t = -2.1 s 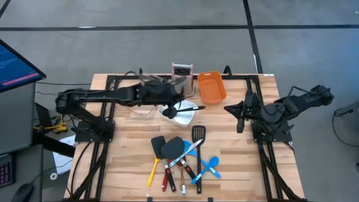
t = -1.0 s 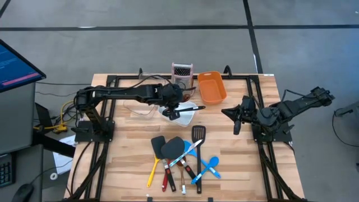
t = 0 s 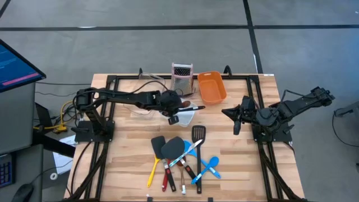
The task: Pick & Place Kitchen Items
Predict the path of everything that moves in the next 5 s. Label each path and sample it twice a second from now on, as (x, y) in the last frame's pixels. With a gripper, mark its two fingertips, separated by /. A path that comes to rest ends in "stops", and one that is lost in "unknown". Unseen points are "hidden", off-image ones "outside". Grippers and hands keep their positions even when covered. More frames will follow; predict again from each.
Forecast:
brown wooden spoon: (176, 105) (178, 114) (179, 117) stops
robot's left gripper: (179, 108)/(179, 109) (180, 105)/(181, 110) (180, 96)/(182, 101) (178, 99)/(178, 102) (176, 114)/(176, 114) (175, 121)/(175, 121) (174, 129)/(174, 129) (170, 137)/(170, 137) (179, 149)/(179, 150) (207, 155)/(207, 155) (220, 161)/(220, 161)

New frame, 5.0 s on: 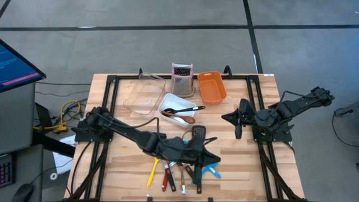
robot's left gripper: (220, 161)/(220, 161) (204, 156)/(204, 157) (192, 153)/(192, 153) (186, 144)/(186, 144) (188, 149)/(188, 149) (214, 157)/(214, 157) (227, 158)/(227, 158) (207, 160)/(207, 160) (189, 159)/(189, 159) (190, 151)/(190, 151) (186, 149)/(186, 149)

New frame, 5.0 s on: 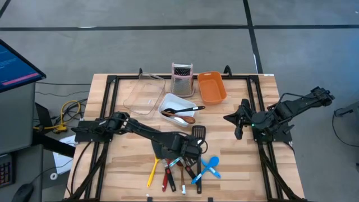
robot's left gripper: (186, 149)/(186, 149) (186, 149)/(187, 149) (184, 148)/(187, 152) (184, 150)/(186, 154) (186, 153)/(186, 153) (190, 149)/(190, 149) (189, 130)/(189, 130) (186, 124)/(186, 124) (195, 118)/(195, 119) (197, 121)/(197, 121) (197, 118)/(197, 118)
robot's right gripper: (223, 117)/(223, 117) (223, 117)/(223, 117) (223, 117)/(223, 117) (223, 117)/(223, 117) (223, 117)/(223, 117) (223, 117)/(223, 117) (224, 117)/(224, 117) (221, 118)/(221, 118) (213, 124)/(213, 124) (200, 126)/(200, 120) (194, 125)/(193, 117)

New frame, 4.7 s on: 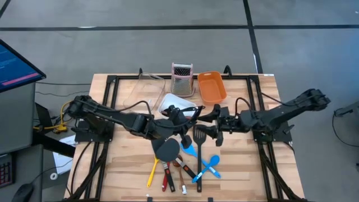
table knife with patterned blue handle: hidden hidden hidden hidden hidden hidden hidden (200, 108) (207, 94) (211, 86) (211, 85)
robot's left gripper: (197, 121)/(197, 121) (197, 115)/(197, 115) (197, 113)/(197, 113) (201, 114)/(201, 114) (201, 111)/(201, 111) (201, 111)/(201, 111) (200, 111)/(203, 115) (194, 108)/(197, 113) (173, 105)/(174, 109) (158, 100)/(159, 100) (155, 94)/(155, 94)
robot's right gripper: (196, 128)/(196, 120) (193, 121)/(193, 113) (191, 113)/(192, 108) (191, 112)/(192, 107) (191, 110)/(191, 109) (191, 109)/(191, 109) (191, 109)/(191, 109) (196, 102)/(196, 102) (203, 88)/(203, 88) (212, 75)/(212, 75) (211, 72)/(212, 72)

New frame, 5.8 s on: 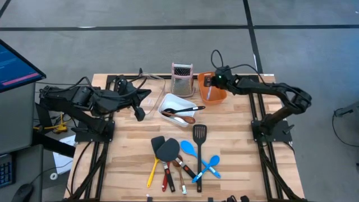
robot's left gripper: (151, 91)/(151, 91) (151, 91)/(152, 91) (151, 91)/(151, 91) (145, 88)/(145, 88) (145, 89)/(145, 89) (151, 95)/(151, 95) (145, 108)/(144, 108) (146, 126)/(146, 126) (150, 128)/(150, 128) stops
robot's right gripper: (210, 78)/(210, 78) (213, 78)/(213, 78) (212, 76)/(214, 76) (218, 63)/(219, 63) (219, 78)/(219, 78) (213, 92)/(213, 92) (213, 107)/(213, 107) (214, 111)/(214, 111) (211, 111)/(211, 111) (207, 114)/(207, 114) (205, 128)/(205, 128)

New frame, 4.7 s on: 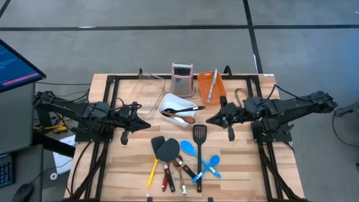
robot's right gripper: (206, 122)/(206, 122) (204, 136)/(204, 136) (204, 159)/(204, 159) (202, 164)/(202, 164) (203, 168)/(203, 168) (205, 169)/(202, 165) (204, 170)/(202, 165) (206, 171)/(204, 167) stops

